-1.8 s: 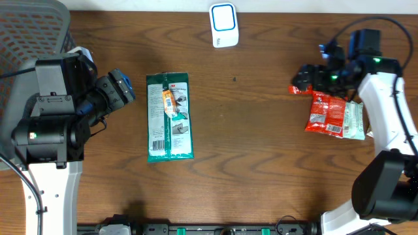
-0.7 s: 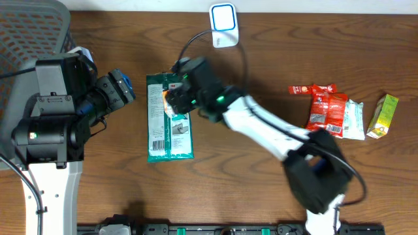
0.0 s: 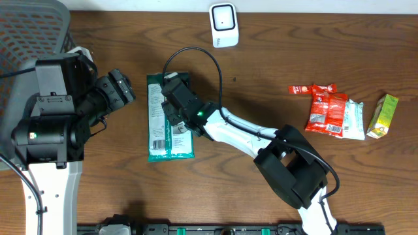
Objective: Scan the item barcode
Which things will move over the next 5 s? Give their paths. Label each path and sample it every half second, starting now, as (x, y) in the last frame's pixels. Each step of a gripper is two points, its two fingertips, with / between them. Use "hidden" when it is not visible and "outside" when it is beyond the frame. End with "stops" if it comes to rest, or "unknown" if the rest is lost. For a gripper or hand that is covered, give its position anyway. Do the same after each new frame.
small orange box: hidden (180, 101) hidden (252, 102) (252, 102) (252, 102) (252, 102) (252, 102) (254, 99) (254, 98) (254, 67)
robot's right gripper: (167, 107)/(179, 101) (178, 104)/(178, 104) (236, 95)/(236, 95) (250, 105)/(261, 102) (240, 109)/(261, 104) (263, 87)/(274, 88) (255, 99)/(264, 99) (255, 105)/(258, 104) (263, 101)/(263, 101) (253, 103)/(253, 103) (257, 81)/(257, 81)

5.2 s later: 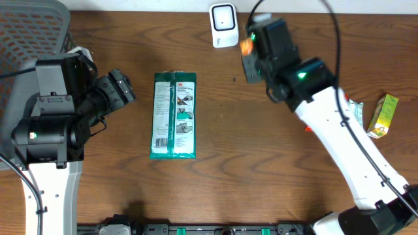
small orange box: (255, 47) hidden hidden (224, 16) (225, 15) (225, 14) (233, 11) (278, 54) (302, 91) (305, 110) (306, 111)
robot's right gripper: (258, 51)/(258, 51) outside (234, 2)/(234, 2) (230, 17)/(230, 17) (230, 17)/(230, 17) (230, 17)/(230, 17) (241, 16)/(241, 16) (284, 51)/(284, 51) (311, 87)/(311, 87) (302, 110)/(321, 112) (301, 106)/(329, 108)

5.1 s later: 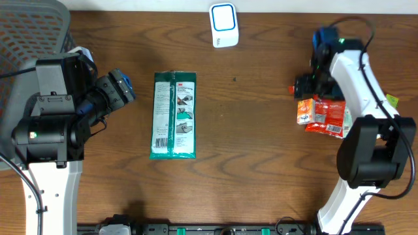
robot's left gripper: (98, 95)/(127, 80) (98, 95)/(127, 80) (98, 95)/(127, 80) (98, 95)/(127, 80) (98, 95)/(127, 80) (98, 95)/(127, 80) (96, 86)/(126, 72) (120, 96)/(121, 95) (145, 103)/(147, 102) (150, 102)/(151, 102) (143, 102)/(144, 101)
robot's right gripper: (301, 97)/(330, 99) (249, 82)/(276, 85) (200, 115)/(224, 107) (196, 119)/(221, 109) (196, 119)/(222, 109) (196, 119)/(222, 109) (196, 119)/(222, 108) (196, 120)/(222, 110) (196, 123)/(217, 115) (204, 115)/(218, 112) (195, 112)/(210, 107)

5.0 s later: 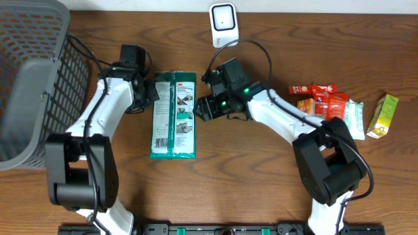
green and white 3M packet: (174, 115) (174, 115) (175, 115) (178, 116) (179, 116) (184, 117) (189, 116) (200, 117) (212, 116) (220, 100) (219, 55)
robot's left gripper: (143, 102)/(144, 101) (146, 110)/(147, 110) (149, 111)/(150, 110) (155, 112)/(156, 112) (155, 112)/(157, 112) (162, 113)/(163, 113) (171, 115)/(173, 114) (171, 114)/(173, 114) (136, 87)/(147, 83) (83, 86)/(100, 74) (75, 89)/(100, 70)
robot's right gripper: (195, 112)/(210, 107) (194, 120)/(211, 115) (194, 120)/(210, 117) (190, 125)/(203, 125) (187, 126)/(199, 127) (183, 126)/(196, 126) (183, 123)/(190, 123) (190, 127)/(190, 127) (211, 125)/(211, 125) (221, 121)/(221, 121) (226, 71)/(226, 71)

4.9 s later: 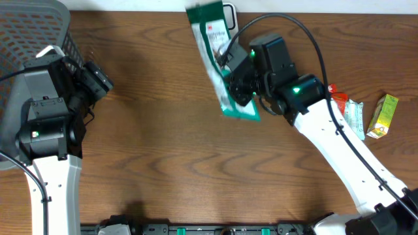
green and white 3M packet: (223, 62) (205, 28) (206, 3) (194, 7) (196, 20) (207, 17) (223, 19) (263, 40) (291, 84) (283, 91) (278, 96)
robot's right gripper: (225, 78)/(225, 78) (225, 31)/(225, 31) outside (205, 4)/(205, 4) (204, 21)/(204, 21) (209, 26)/(209, 26) (216, 18)/(216, 18) (263, 52)/(263, 52) (286, 95)/(288, 94) (277, 97)/(305, 94) (288, 91)/(317, 85)

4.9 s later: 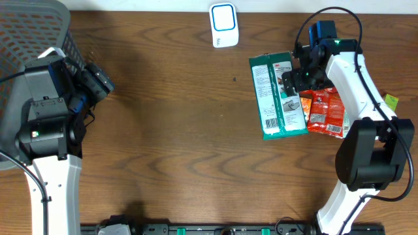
robot's right gripper: (287, 91)/(317, 85) (288, 91)/(318, 85) (288, 91)/(318, 85) (288, 85)/(319, 78) (311, 65)/(354, 56) (336, 98)/(389, 88) (327, 122)/(376, 116) (314, 133)/(364, 123) (297, 132)/(338, 121) (289, 138)/(324, 130) (289, 138)/(324, 130)

